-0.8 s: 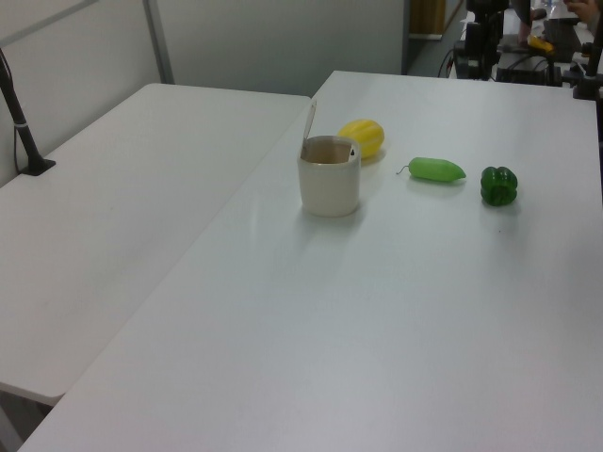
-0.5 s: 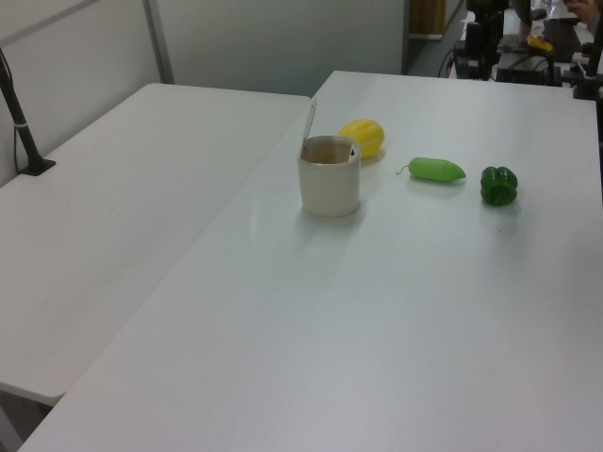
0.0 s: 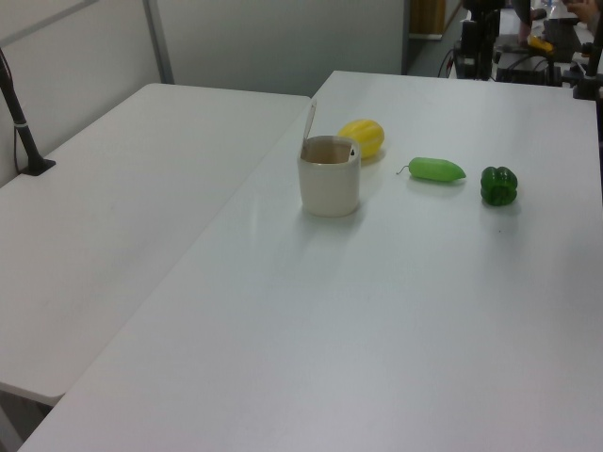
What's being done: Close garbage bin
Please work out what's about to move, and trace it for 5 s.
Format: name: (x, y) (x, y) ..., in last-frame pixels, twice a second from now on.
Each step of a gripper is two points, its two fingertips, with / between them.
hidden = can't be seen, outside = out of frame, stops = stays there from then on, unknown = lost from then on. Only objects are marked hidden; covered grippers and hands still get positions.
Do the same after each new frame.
white bin lid: (309, 130) (309, 130) (309, 130) (309, 130) (309, 130) (309, 130) (315, 133) (324, 143) (329, 149) stops
gripper: (484, 65)/(470, 78) (446, 70)/(438, 75) (393, 68)/(393, 68) (330, 71)/(330, 71) (311, 81)/(310, 81) (309, 90)/(308, 90) (316, 110)/(316, 110) (338, 133)/(337, 133) (347, 150)/(347, 150) (344, 140)/(344, 140) (392, 106)/(390, 108)

